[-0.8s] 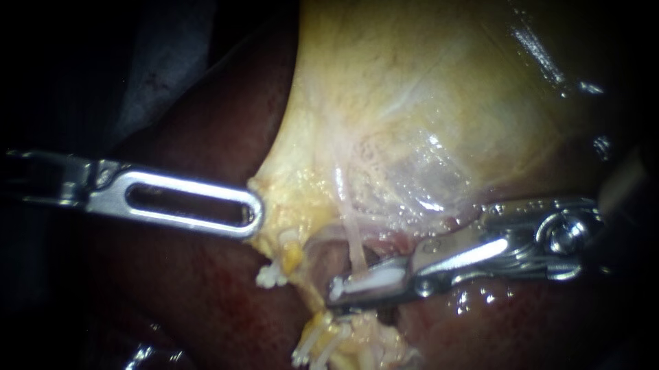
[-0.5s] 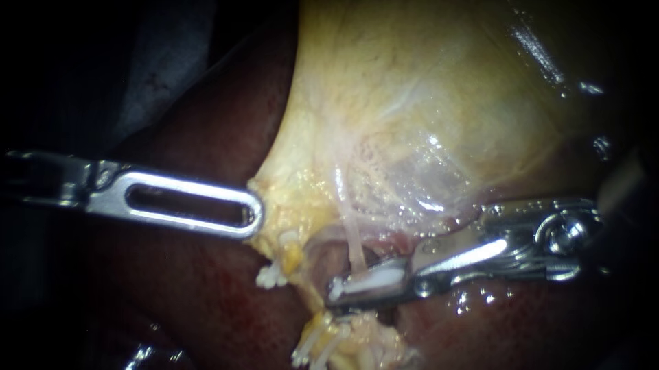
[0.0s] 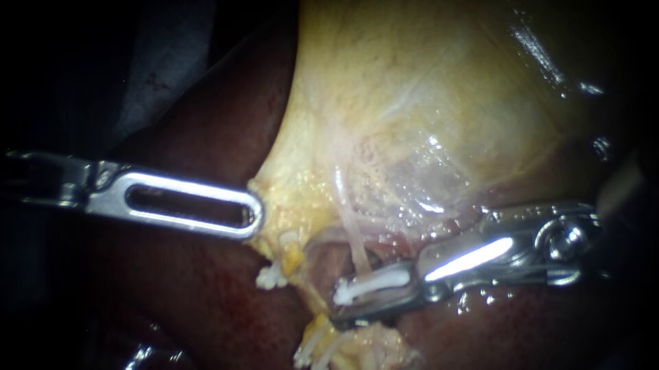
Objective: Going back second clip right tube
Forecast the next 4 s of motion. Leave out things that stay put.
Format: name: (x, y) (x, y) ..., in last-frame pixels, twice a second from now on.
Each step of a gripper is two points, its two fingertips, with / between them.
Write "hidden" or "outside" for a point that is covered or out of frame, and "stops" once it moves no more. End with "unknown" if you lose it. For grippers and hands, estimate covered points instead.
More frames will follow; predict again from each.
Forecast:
white surgical clip: (373, 285) (372, 285) (368, 285) (368, 283) (368, 283) (368, 283) (368, 282) (374, 282) (387, 282)
left gripper: (263, 216)/(259, 220) (263, 216)/(259, 220) (263, 216)/(259, 220) (263, 216)/(259, 220) (263, 216)/(259, 220) (263, 216)/(259, 220) (264, 215)/(261, 219) (282, 215)/(279, 219) (335, 232)/(331, 235)
right gripper: (340, 287)/(335, 323) (343, 277)/(341, 333) (343, 266)/(345, 333) (345, 263)/(349, 326) (367, 247)/(373, 312) (394, 217)/(401, 285) (436, 149)/(443, 225) (444, 148)/(452, 227) (442, 151)/(451, 230)

